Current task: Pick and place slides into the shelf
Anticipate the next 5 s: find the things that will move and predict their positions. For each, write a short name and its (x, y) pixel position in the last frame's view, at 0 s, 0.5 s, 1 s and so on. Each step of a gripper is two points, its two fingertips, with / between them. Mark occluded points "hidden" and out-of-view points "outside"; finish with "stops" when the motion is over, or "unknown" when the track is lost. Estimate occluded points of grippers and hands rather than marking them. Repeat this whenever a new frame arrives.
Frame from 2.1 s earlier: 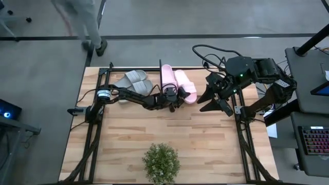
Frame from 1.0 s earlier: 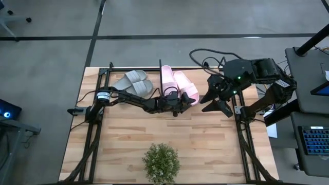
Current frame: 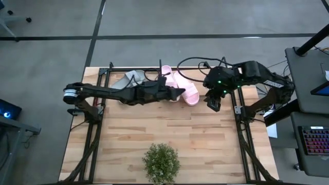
robot's left gripper: (184, 89)/(185, 89) (181, 89)/(181, 90) stops
robot's right gripper: (205, 101)/(206, 96) (204, 97)/(204, 97) (201, 97)/(201, 97) (200, 95)/(200, 95) (196, 95)/(196, 95) (189, 97)/(189, 97) (184, 93)/(184, 93) (192, 92)/(192, 92) (197, 94)/(197, 94) (194, 93)/(194, 93) (188, 93)/(188, 93)

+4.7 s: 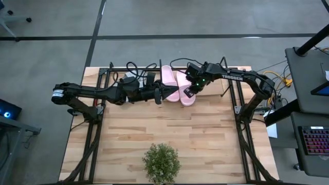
robot's left gripper: (179, 87)/(179, 87) (179, 88)/(179, 88) (153, 82)/(153, 82) (140, 85)/(140, 85) (132, 87)/(132, 87) (127, 85)/(127, 85) (125, 81)/(125, 81) (124, 77)/(126, 74) (124, 80)/(128, 76) (129, 78)/(133, 74) (131, 76)/(133, 73)
robot's right gripper: (192, 93)/(192, 93) (187, 92)/(187, 92) (187, 80)/(187, 80) (186, 67)/(186, 67) (185, 67)/(185, 67) (183, 76)/(183, 73) (181, 79)/(181, 76) (181, 82)/(180, 80) (180, 82)/(180, 79) (180, 80)/(179, 78) (179, 79)/(179, 77)

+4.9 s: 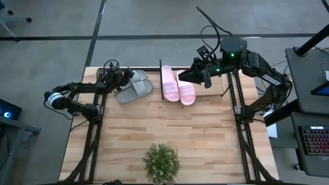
gray slide sandal: (130, 80) (131, 79) (131, 74) (133, 70) (135, 68) (143, 82) (155, 79) (165, 78) (166, 78) (167, 78) (172, 78)
robot's left gripper: (131, 76)/(134, 73) (132, 74)/(132, 74) (132, 70)/(132, 70) (133, 69)/(133, 69) (134, 66)/(134, 66) (143, 81)/(143, 81) (153, 79)/(153, 79) (162, 78)/(162, 78) (164, 79)/(164, 79) (164, 78)/(164, 78) (170, 78)/(170, 78)
robot's right gripper: (179, 79)/(179, 77) (179, 79)/(179, 76) (180, 80)/(181, 77) (181, 76)/(182, 74) (187, 72)/(188, 70) (189, 76)/(190, 74) (189, 90)/(190, 87) (183, 90)/(184, 88) (181, 89)/(183, 87) (181, 89)/(183, 87) (177, 92)/(179, 90)

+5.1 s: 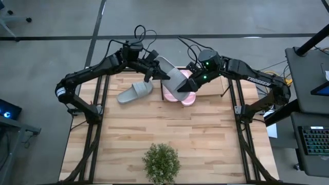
gray slide sandal: (173, 78) (173, 78) (187, 66) (200, 54) (209, 61) (211, 68) (212, 73) (214, 78) (216, 79) (212, 85) (207, 93)
robot's left gripper: (170, 78)/(170, 78) (170, 78)/(169, 78) (168, 76)/(166, 79) (165, 80)/(164, 84) (167, 80)/(166, 84) (167, 80)/(167, 84) (168, 79)/(167, 84) (168, 79)/(167, 84) (168, 79)/(167, 84) (169, 78)/(168, 82) (170, 76)/(171, 81)
robot's right gripper: (178, 91)/(179, 90) (178, 91)/(179, 90) (185, 83)/(185, 83) (202, 71)/(202, 70) (207, 76)/(207, 76) (208, 83)/(209, 83) (210, 86)/(210, 86) (212, 91)/(213, 91) (214, 91)/(215, 91) (214, 92)/(214, 92) (212, 105)/(212, 105)

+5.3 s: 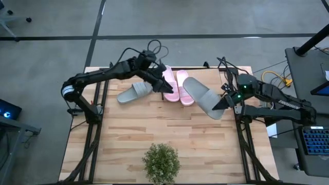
gray slide sandal: (204, 98) (202, 98) (200, 98) (197, 98) (193, 98) (192, 88) (192, 76) (192, 63) (192, 54) (192, 45) (199, 46)
robot's left gripper: (172, 88)/(173, 92) (173, 87)/(173, 91) (176, 85)/(176, 88) (180, 87)/(180, 90) (181, 93)/(181, 94) (182, 90)/(182, 91) (182, 87)/(183, 87) (181, 67)/(181, 67) (180, 51)/(180, 51) (181, 51)/(181, 51) (190, 59)/(190, 58)
robot's right gripper: (211, 109)/(212, 109) (215, 107)/(215, 107) (211, 108)/(211, 108) (206, 108)/(206, 108) (204, 106)/(204, 106) (207, 99)/(207, 98) (214, 89)/(214, 87) (219, 78)/(220, 77) (209, 64)/(209, 63) (201, 65)/(200, 65) (196, 68)/(195, 68)

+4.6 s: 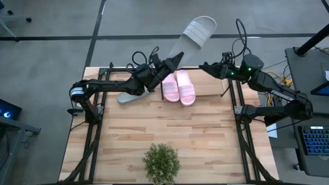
gray slide sandal: (192, 43) (200, 47) (204, 49) (204, 48) (203, 47) (206, 51) (211, 58) (216, 66) (217, 73) (213, 78) (209, 72)
robot's left gripper: (182, 53)/(182, 52) (192, 60)/(192, 60) (193, 60)/(193, 60) (193, 60)/(193, 60) (194, 60)/(194, 60) (196, 64)/(196, 64) (197, 67)/(198, 67) (200, 72)/(200, 73) (200, 73)/(198, 75) (195, 73)/(191, 76) (195, 76)/(191, 80)
robot's right gripper: (199, 67)/(199, 66) (195, 68)/(194, 68) (195, 66)/(195, 66) (190, 67)/(189, 67) (190, 66)/(190, 66) (194, 69)/(194, 69) (202, 71)/(202, 71) (213, 83)/(213, 83) (214, 93)/(215, 93) (214, 97)/(215, 97) (210, 89)/(210, 89)

